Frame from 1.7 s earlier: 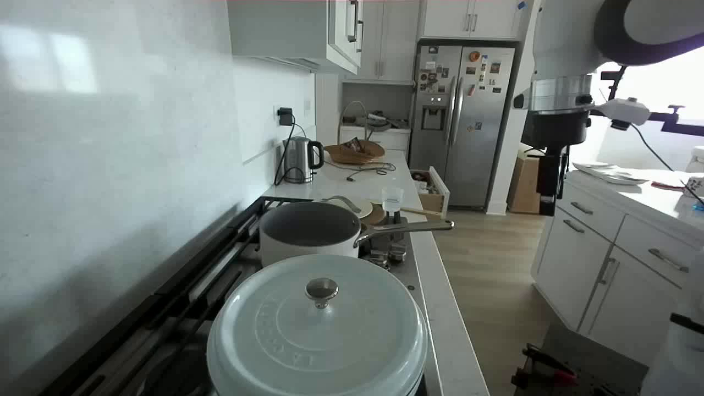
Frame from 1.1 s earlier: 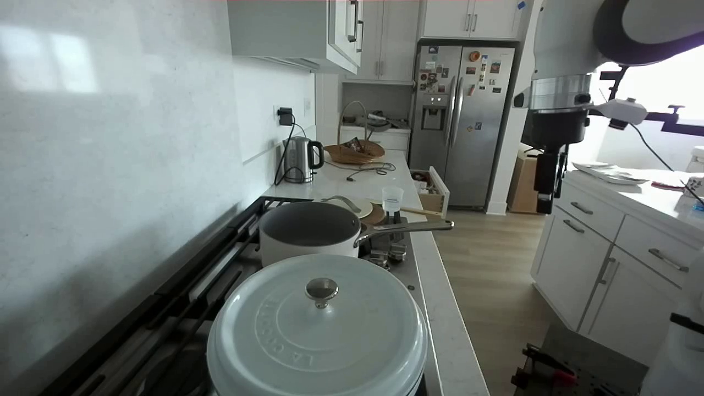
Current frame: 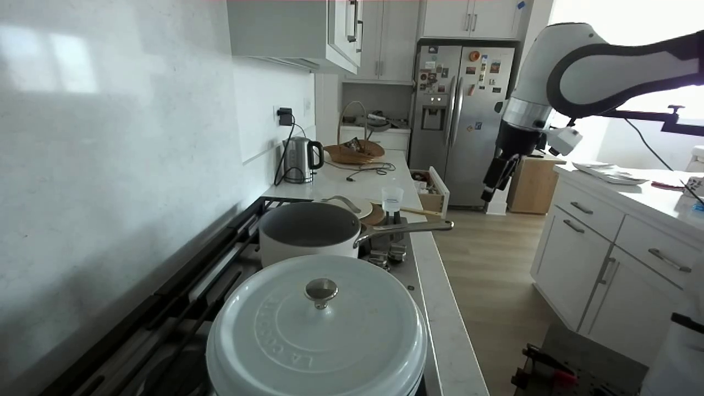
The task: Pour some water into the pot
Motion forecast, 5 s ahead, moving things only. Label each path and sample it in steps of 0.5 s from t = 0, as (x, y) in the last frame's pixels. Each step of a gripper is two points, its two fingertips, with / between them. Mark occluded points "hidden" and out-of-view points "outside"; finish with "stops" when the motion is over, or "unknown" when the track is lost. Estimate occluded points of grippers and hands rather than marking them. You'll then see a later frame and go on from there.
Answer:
gripper: (497, 188)/(484, 199) (489, 194)/(475, 204) (475, 182)/(461, 193) (473, 185)/(460, 195) (469, 193)/(457, 202) (464, 190)/(453, 199) (452, 191)/(448, 201) (447, 195)/(449, 204) (444, 196)/(447, 204) (437, 200)/(441, 206) (425, 207)/(432, 210)

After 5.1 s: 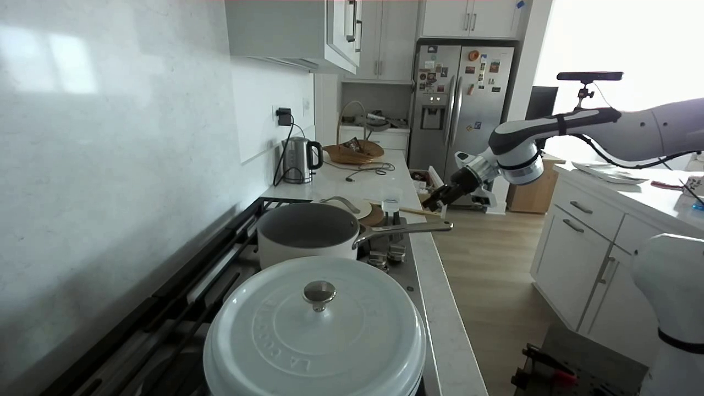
gripper: (423, 206)/(430, 210) (421, 205)/(428, 209) (419, 205)/(427, 210) (410, 201)/(417, 207) (401, 198)/(407, 203) (401, 198)/(407, 203) (398, 199)/(404, 205) (392, 196)/(398, 203) (390, 196)/(395, 202) stops

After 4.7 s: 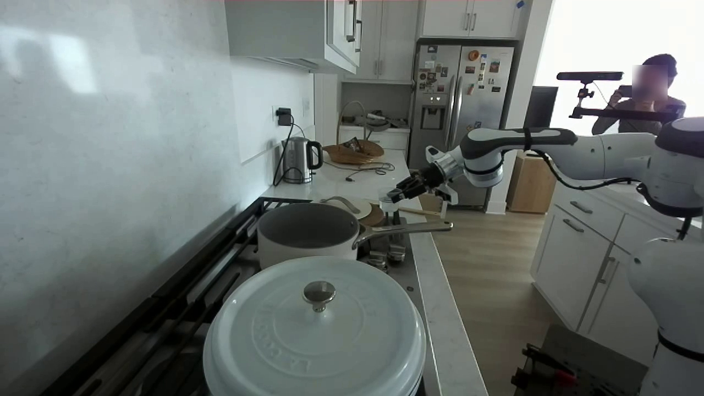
clear plastic cup: (388, 199) (389, 194) (389, 189) (391, 185) (397, 187) (405, 181) (412, 177) (414, 174) (410, 166) stops
gripper: (388, 197)/(392, 201) (386, 195)/(391, 199) (386, 188)/(390, 191) (391, 181)/(396, 182) (395, 183)/(402, 186) (400, 180)/(408, 185) (408, 174)/(417, 180) (409, 172)/(420, 178) (404, 163)/(416, 172) stops

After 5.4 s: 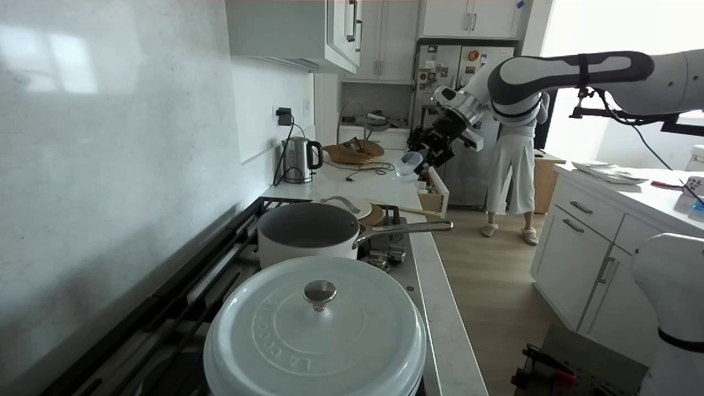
clear plastic cup: (408, 166) (412, 173) (414, 176) (411, 177) (401, 180) (392, 183) (380, 182) (365, 179) (352, 182) (337, 184) (327, 183)
gripper: (403, 161)/(414, 172) (406, 170)/(419, 179) (407, 171)/(419, 181) (407, 171)/(419, 181) (407, 171)/(419, 181) (389, 178)/(404, 187) (369, 178)/(387, 186) (355, 177)/(376, 185) (342, 180)/(363, 187) (325, 183)/(347, 189) (313, 182)/(335, 187)

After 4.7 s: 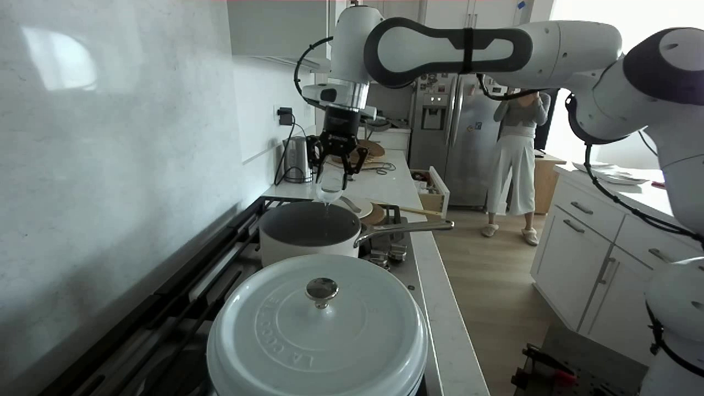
clear plastic cup: (330, 185) (324, 182) (317, 178) (311, 167) (317, 158) (319, 150) (323, 149) (333, 151) (348, 149) (357, 147) (359, 146)
gripper: (318, 183)/(340, 189) (311, 180)/(333, 185) (304, 175)/(327, 180) (297, 167)/(322, 173) (302, 157)/(327, 161) (304, 143)/(329, 149) (308, 134)/(333, 141) (321, 148)/(345, 157) (336, 143)/(358, 152) (348, 145)/(367, 152) (350, 144)/(367, 150)

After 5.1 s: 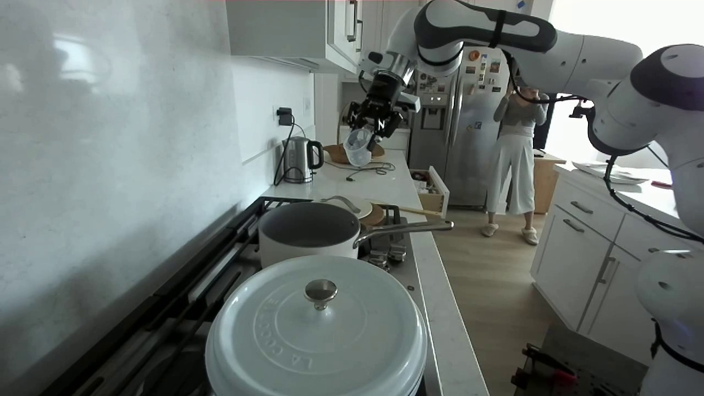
clear plastic cup: (359, 146) (358, 146) (354, 137) (353, 130) (362, 124) (371, 122) (370, 126) (372, 136) (377, 143) (378, 150) (380, 156)
gripper: (349, 144)/(367, 150) (349, 144)/(367, 150) (345, 138)/(362, 144) (345, 126)/(356, 131) (359, 118)/(367, 123) (370, 119)/(374, 121) (370, 124)/(370, 125) (372, 133)/(372, 134) (378, 140)/(378, 142) (381, 149)/(381, 152) (381, 154)/(380, 156)

